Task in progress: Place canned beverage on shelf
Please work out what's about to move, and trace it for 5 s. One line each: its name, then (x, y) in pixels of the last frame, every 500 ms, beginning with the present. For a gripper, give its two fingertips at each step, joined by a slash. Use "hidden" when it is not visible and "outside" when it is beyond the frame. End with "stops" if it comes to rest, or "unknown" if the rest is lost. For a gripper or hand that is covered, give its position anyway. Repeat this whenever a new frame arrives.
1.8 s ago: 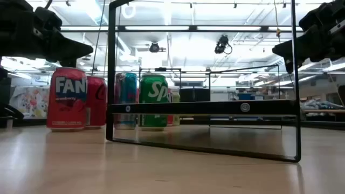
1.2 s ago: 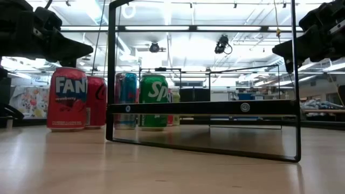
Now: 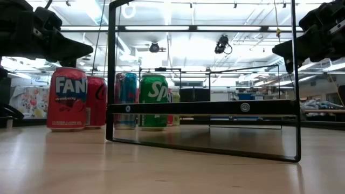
robot's left gripper: (92, 51)/(91, 49) (92, 51)/(91, 49) (92, 51)/(91, 49) (92, 51)/(91, 49) (92, 39)/(91, 37) (92, 37)/(91, 34) (89, 15)/(87, 12) outside (100, 2)/outside (111, 15)/(110, 10) (108, 17)/(106, 8)
robot's right gripper: (274, 50)/(271, 52) (274, 50)/(271, 52) (274, 50)/(271, 52) (274, 50)/(271, 52) (274, 50)/(271, 52) (272, 40)/(270, 43) (272, 15)/(270, 19) (265, 19)/(264, 22) (233, 27)/(233, 28) (193, 26)/(193, 28) (164, 39)/(167, 44)

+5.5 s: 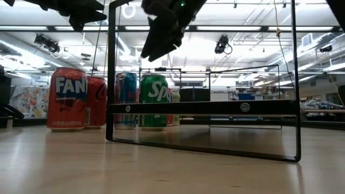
green Sprite can: (153, 102) (154, 102) (156, 102) (162, 87) (168, 72) (190, 64) (226, 70) (239, 79) (226, 87) (218, 89) (218, 89)
robot's right gripper: (143, 58)/(150, 62) (146, 82)/(154, 83) (146, 102)/(155, 101) (146, 100)/(154, 99) (154, 78)/(161, 78) (180, 58)/(184, 59) (222, 70)/(224, 72) (244, 84)/(245, 86) (218, 85)/(222, 87) (210, 89)/(214, 90) (211, 88)/(215, 89)

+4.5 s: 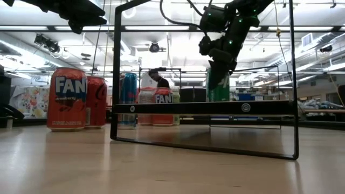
slim blue Red Bull can: (126, 101) (126, 101) (126, 101) (126, 101) (126, 101) (126, 101) (126, 101) (126, 101) (127, 101) (137, 81) (153, 50)
robot's left gripper: (107, 22)/(105, 14) (107, 22)/(105, 14) (107, 22)/(105, 14) (107, 22)/(105, 14) (107, 22)/(105, 14) (111, 25)/(109, 17) (103, 25)/(101, 17) (99, 32)/(97, 24) stops
robot's right gripper: (210, 89)/(214, 90) (211, 88)/(215, 89) (211, 86)/(216, 88) (206, 65)/(212, 65) (181, 50)/(189, 53) (150, 60)/(158, 63) (124, 57)/(132, 60) (111, 75)/(121, 76) (114, 87)/(123, 88) (121, 71)/(129, 73) (143, 37)/(150, 40)

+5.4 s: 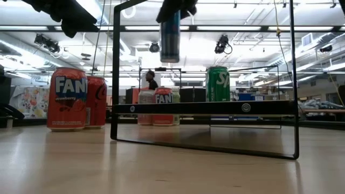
slim blue Red Bull can: (170, 34) (202, 48) (228, 63) (244, 76) (248, 83) (252, 81) (255, 81) (259, 85) stops
robot's right gripper: (159, 21)/(165, 25) (190, 34)/(196, 39) (218, 51)/(223, 55) (232, 68)/(237, 71) (235, 72)/(240, 74) (238, 74)/(243, 76) (242, 68)/(246, 72) (246, 75)/(250, 77) (246, 76)/(252, 79) (242, 69)/(248, 72) (235, 48)/(241, 53)

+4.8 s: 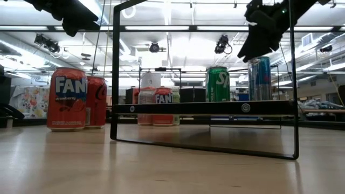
red strawberry Fanta can: (67, 100) (67, 100) (67, 100) (67, 100) (67, 100) (67, 100) (67, 100) (67, 100) (67, 100) (70, 100) (76, 99)
robot's left gripper: (100, 28)/(98, 20) (101, 28)/(99, 19) (104, 33)/(102, 25) (105, 21)/(102, 11) (105, 29)/(101, 21) (108, 51)/(107, 47) (78, 54)/(70, 40) (33, 70)/(22, 63) (46, 85)/(39, 79) (58, 86)/(56, 79) (69, 98)/(64, 95)
robot's right gripper: (238, 57)/(244, 61) (224, 38)/(230, 43) (188, 26)/(196, 30) (169, 26)/(175, 31) (169, 11)/(174, 17) (170, 13)/(176, 16) (174, 20)/(179, 21) (172, 16)/(177, 18) stops

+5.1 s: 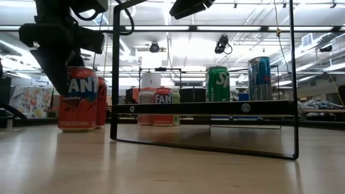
red strawberry Fanta can: (78, 99) (88, 99) (88, 99) (88, 99) (88, 99) (88, 99) (88, 99) (88, 99) (124, 66) (162, 59) (185, 72)
robot's left gripper: (71, 98)/(63, 95) (82, 92)/(69, 88) (105, 55)/(94, 44) (118, 50)/(109, 41) (113, 50)/(95, 30) (115, 62)/(88, 56) (104, 91)/(75, 90) (102, 92)/(80, 92) (132, 61)/(119, 56) (162, 56)/(158, 51) (191, 64)/(190, 61)
robot's right gripper: (171, 15)/(176, 18) (171, 14)/(176, 18) (172, 15)/(176, 19) (176, 18)/(180, 20) (177, 20)/(181, 22) (177, 19)/(181, 21) (178, 21)/(182, 23) (198, 23)/(200, 23) (223, 18)/(225, 18) (249, 25)/(250, 23) (252, 2)/(257, 4)

